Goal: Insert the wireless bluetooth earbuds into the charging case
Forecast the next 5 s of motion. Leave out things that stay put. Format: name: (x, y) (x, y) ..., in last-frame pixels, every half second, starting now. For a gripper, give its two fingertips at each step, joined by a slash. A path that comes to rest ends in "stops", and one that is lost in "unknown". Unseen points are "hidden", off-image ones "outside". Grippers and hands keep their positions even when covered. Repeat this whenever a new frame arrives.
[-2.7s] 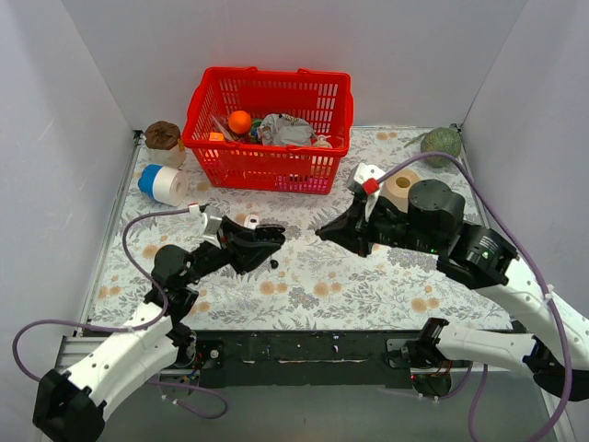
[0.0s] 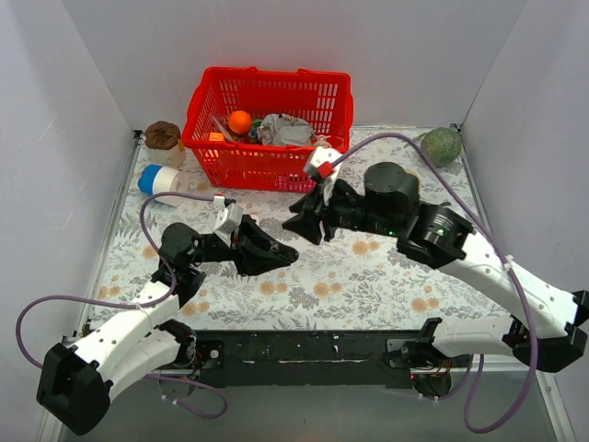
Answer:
black charging case: (285, 252) (270, 260) (272, 251) (273, 250) (268, 251) (268, 251) (264, 250) (257, 247) (250, 250) stops
robot's left gripper: (291, 251)/(290, 262) (276, 257)/(277, 268) (277, 250)/(280, 259) (279, 252)/(282, 260) (275, 253)/(278, 262) (275, 258)/(277, 268) (270, 255)/(274, 264) (263, 250)/(268, 258) (255, 254)/(261, 262) stops
robot's right gripper: (282, 222)/(289, 208) (307, 241)/(314, 235) (294, 242)/(308, 221) (281, 254)/(296, 231) (277, 255)/(291, 231) (276, 245)/(292, 222) (290, 229)/(310, 208) (289, 254)/(299, 245) (275, 257)/(282, 251) (273, 259)/(281, 253) (269, 261)/(276, 255)

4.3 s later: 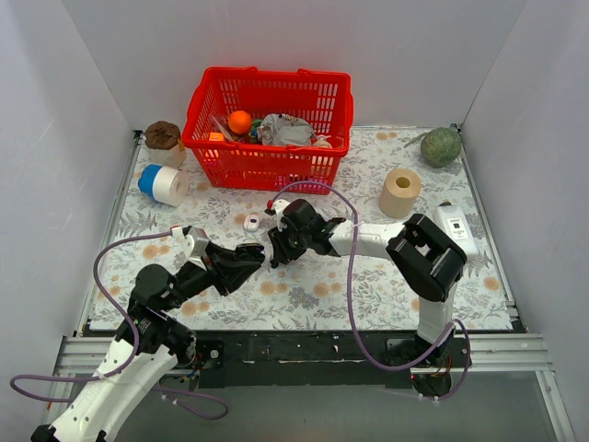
black earbud: (274, 264) (274, 264) (272, 265) (284, 265) (302, 265) (315, 264) (317, 263) (313, 263) (307, 262) stops
robot's right gripper: (275, 258)/(282, 253) (269, 260)/(277, 254) (270, 260)/(272, 258) (281, 258)/(281, 258) (318, 256)/(318, 256) (311, 250)/(320, 252) (332, 267)/(332, 267) (319, 263)/(319, 263) (306, 270)/(306, 270) (315, 249)/(315, 249) (313, 246)/(313, 246)

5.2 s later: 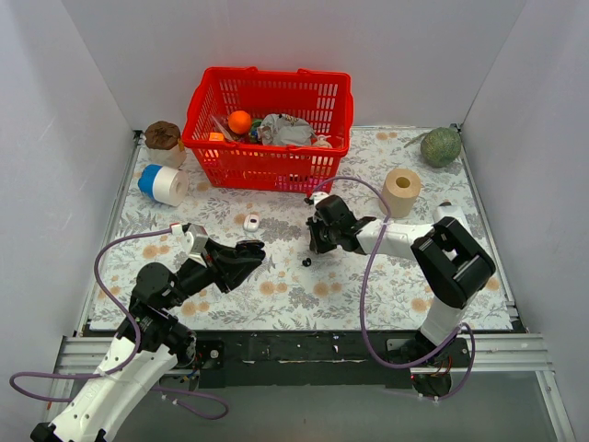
black charging case: (249, 248) (249, 248) (249, 248) (249, 249) (249, 250) (248, 250) (248, 250) (248, 250) (252, 248) (264, 244) (275, 248)
black earbud: (306, 262) (306, 263) (300, 268) (295, 273) hidden hidden hidden hidden hidden (313, 212) hidden
robot's left gripper: (256, 252)/(261, 259) (256, 253)/(261, 260) (256, 253)/(261, 260) (255, 253)/(261, 261) (255, 254)/(260, 261) (255, 255)/(260, 262) (254, 255)/(259, 262) (254, 255)/(259, 262) (254, 254)/(260, 261) (278, 246)/(281, 255) (291, 255)/(290, 265)
robot's right gripper: (311, 247)/(311, 247) (311, 258)/(311, 258) (304, 267)/(304, 267) (304, 272)/(307, 270) (285, 276)/(293, 268) (288, 279)/(295, 271) (287, 277)/(294, 269) (296, 268)/(296, 267) (303, 258)/(303, 258) (321, 233)/(321, 233) (310, 263)/(310, 263)

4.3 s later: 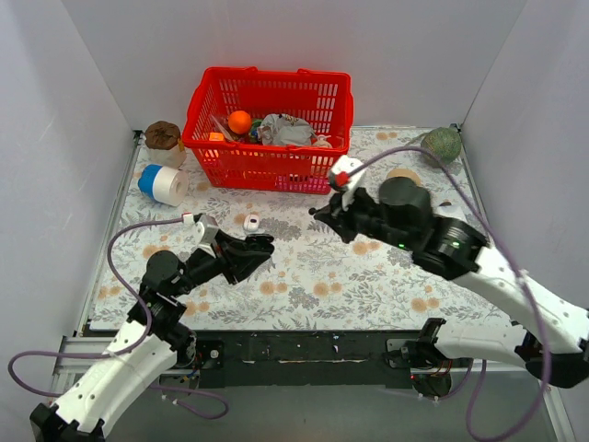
black charging case: (260, 242) (270, 247) (281, 251) (285, 253) (284, 253) (284, 253) (284, 252) (283, 251) (282, 250) (288, 255) (292, 248)
robot's left gripper: (265, 246)/(270, 254) (290, 254)/(290, 264) (291, 259)/(289, 269) (290, 261)/(288, 271) (289, 260)/(288, 270) (290, 257)/(289, 267) (289, 259)/(288, 269) (287, 257)/(287, 268) (287, 254)/(288, 264) (294, 258)/(299, 257) (293, 251)/(304, 247)
robot's right gripper: (316, 214)/(316, 214) (315, 261)/(315, 261) (301, 261)/(301, 261) (293, 262)/(293, 262) (290, 259)/(290, 259) (288, 262)/(292, 248) (307, 219)/(307, 219) (287, 234)/(287, 234) (285, 241)/(285, 241) (336, 231)/(338, 229) (338, 252)/(340, 250)

